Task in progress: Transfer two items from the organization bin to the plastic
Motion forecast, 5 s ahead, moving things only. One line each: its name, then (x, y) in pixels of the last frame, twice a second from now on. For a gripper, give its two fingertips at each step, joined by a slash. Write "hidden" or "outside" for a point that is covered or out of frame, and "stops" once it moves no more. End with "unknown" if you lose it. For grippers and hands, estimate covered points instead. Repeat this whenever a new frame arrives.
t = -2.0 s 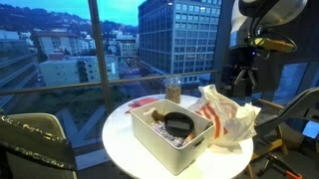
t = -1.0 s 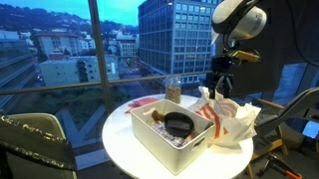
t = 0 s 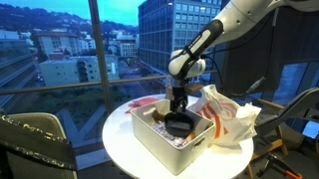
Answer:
dark grey block: (178, 125) (178, 125) (178, 125) (178, 125) (182, 120) (195, 102) (208, 84) (224, 78) (229, 88) hidden hidden
gripper: (183, 112)/(176, 118) (183, 117)/(176, 123) (180, 120)/(174, 126) (179, 123)/(174, 129) (178, 127)/(175, 130) (179, 116)/(176, 117) (200, 91)/(196, 91) (226, 86)/(220, 85) (228, 100)/(223, 100) (231, 105)/(219, 105) (224, 85)/(209, 86)

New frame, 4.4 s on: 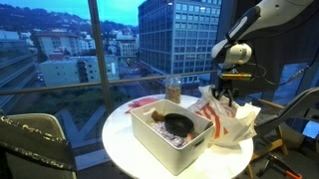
black bowl: (179, 125) (179, 125) (179, 125) (178, 125) (176, 126) (175, 126) (176, 126) (176, 127) (180, 125) (184, 122) (185, 115)
purple checkered cloth: (169, 134) (169, 134) (169, 134) (169, 134) (169, 134) (169, 134) (169, 134) (170, 135) (172, 134) (175, 133) (175, 129)
gripper: (230, 107)/(219, 107) (230, 88)/(214, 90) (199, 92)/(185, 93) (182, 113)/(172, 116) (179, 125)/(170, 129) (172, 123)/(163, 128) (168, 111)/(157, 116) (172, 125)/(161, 130) (175, 131)/(168, 135) (177, 129)/(175, 129) (177, 116)/(175, 116)

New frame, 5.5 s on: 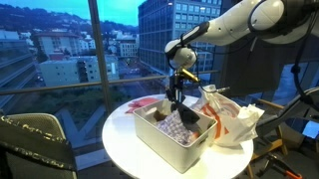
black bowl: (187, 113) (183, 128) (182, 129) (181, 129) (180, 129) (179, 129) (179, 125) (181, 112) (186, 89) (200, 80) (214, 85)
gripper: (177, 111)/(176, 111) (178, 122)/(174, 121) (180, 122)/(170, 118) (172, 124)/(161, 122) (168, 125)/(158, 127) (166, 126)/(163, 127) (169, 122)/(168, 122) (171, 105)/(170, 105) (176, 79)/(176, 79) (191, 68)/(191, 68) (207, 72)/(207, 71)

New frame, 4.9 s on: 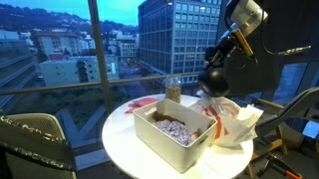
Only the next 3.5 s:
black bowl: (213, 83) (217, 94) (221, 105) (225, 114) (230, 120) (235, 127) (237, 129) (237, 129)
white and red plastic bag: (227, 120) (226, 121) (225, 122) (226, 123) (228, 125) (229, 127) stops
gripper: (206, 71)/(205, 71) (215, 75)/(214, 74) (218, 84)/(217, 83) (218, 92)/(218, 91) (219, 96)/(214, 90) (220, 93)/(207, 85) (220, 82)/(204, 78) (225, 81)/(207, 79)

